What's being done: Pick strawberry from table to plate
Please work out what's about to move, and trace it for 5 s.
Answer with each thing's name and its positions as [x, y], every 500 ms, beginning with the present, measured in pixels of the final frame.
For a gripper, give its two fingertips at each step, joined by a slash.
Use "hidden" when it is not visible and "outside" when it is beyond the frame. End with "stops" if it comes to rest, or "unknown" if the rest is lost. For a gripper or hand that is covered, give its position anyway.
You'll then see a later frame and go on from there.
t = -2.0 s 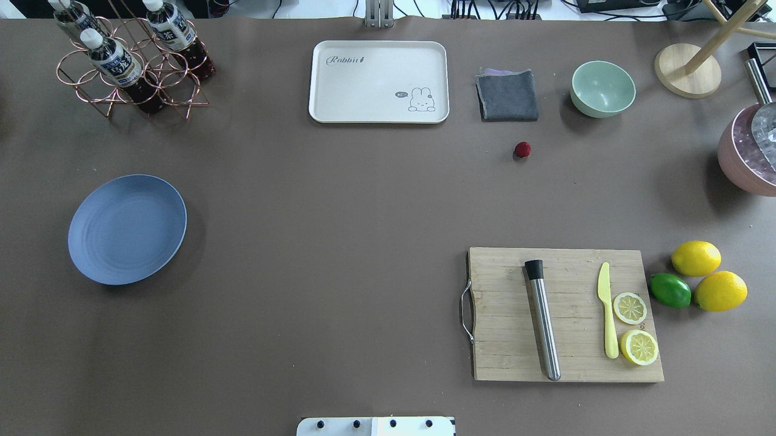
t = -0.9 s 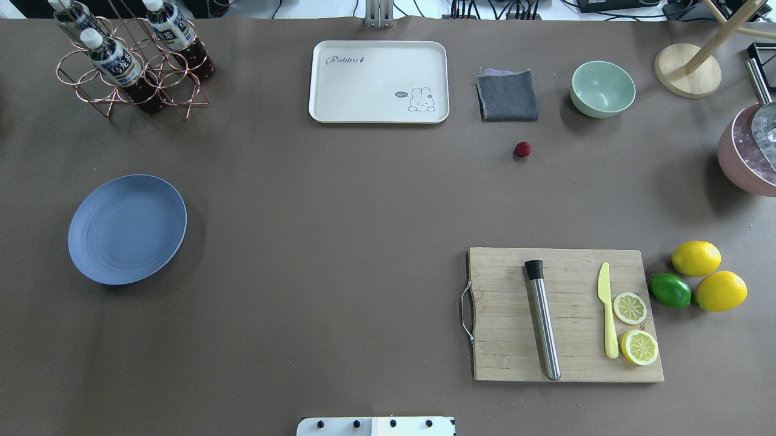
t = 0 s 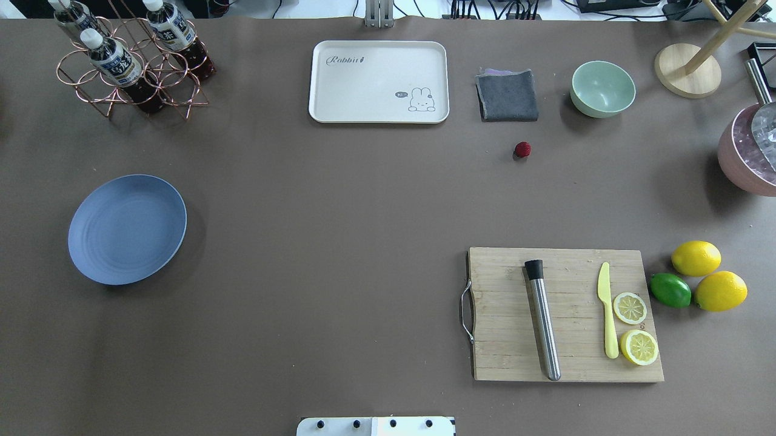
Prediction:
blue round plate: [127, 229] [127, 229] [127, 229] [127, 229] [127, 229] [127, 229] [127, 229] [127, 229] [129, 228] [139, 217] [149, 207]
robot's left gripper: outside outside outside outside outside outside/[27, 164] [50, 187]/[85, 190] [63, 200]/[93, 203] [71, 204]/[95, 207] [84, 206]/[89, 207] [98, 199]/[99, 199]
robot's right gripper: outside outside outside outside [772, 149]/outside [675, 169]/[719, 159] [656, 176]/[699, 165] stops

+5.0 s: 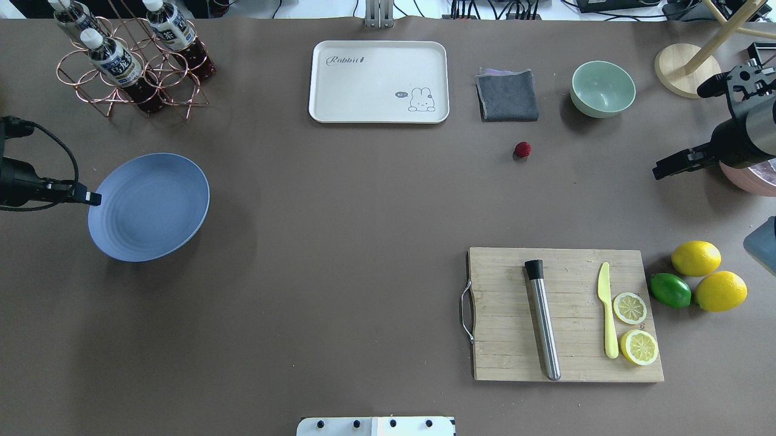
blue round plate: [149, 207] [184, 197] [295, 190] [357, 202] [361, 203] stops
robot's left gripper: [99, 199]/[100, 199] [152, 188]/[153, 188] [242, 190]/[243, 190] [302, 206]/[303, 206] [310, 204]/[311, 203] [300, 203]/[316, 199] [220, 179]/[262, 172] [73, 151]/[117, 153] outside outside outside
robot's right gripper: [656, 174]/[700, 163] [657, 174]/[701, 163] [658, 175]/[701, 164] [657, 175]/[701, 165] [655, 174]/[699, 164] [652, 173]/[696, 162] [626, 170]/[669, 161] [564, 157]/[607, 152] [512, 146]/[554, 144] [501, 143]/[541, 141] [503, 149]/[538, 146]

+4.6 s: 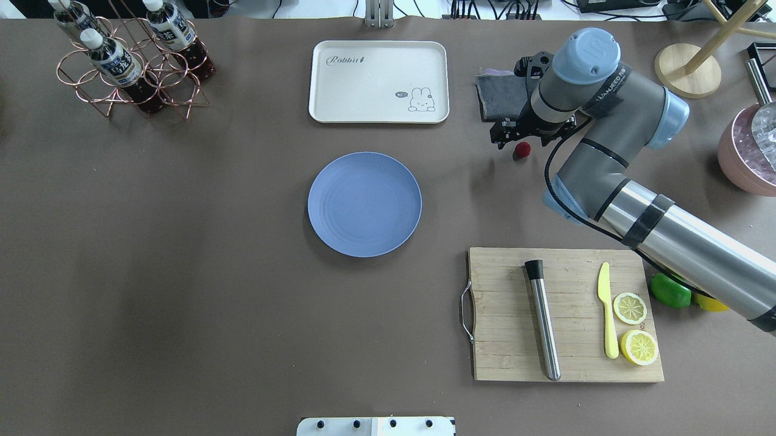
red strawberry: [523, 150] [518, 148] [514, 146] [496, 151] [445, 173] [395, 196] hidden hidden hidden hidden hidden
robot's right gripper: [501, 145]/[541, 142] [505, 150]/[536, 147] [510, 150]/[525, 148] [490, 143]/[504, 142] [413, 158]/[427, 161] [369, 198]/[384, 202] [362, 214]/[377, 217] [364, 208]/[379, 211] [363, 202]/[378, 205] stops

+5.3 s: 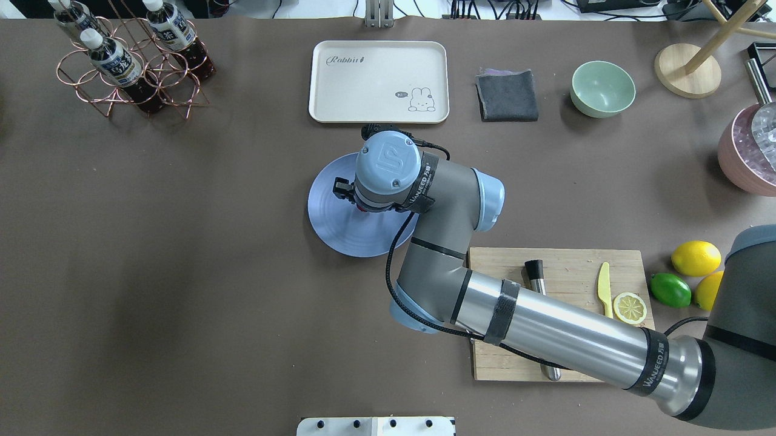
robot's right gripper: [357, 199]/[383, 205] [350, 177]/[389, 186] [443, 130]/[488, 135] [610, 110]/[660, 102] outside outside outside stops

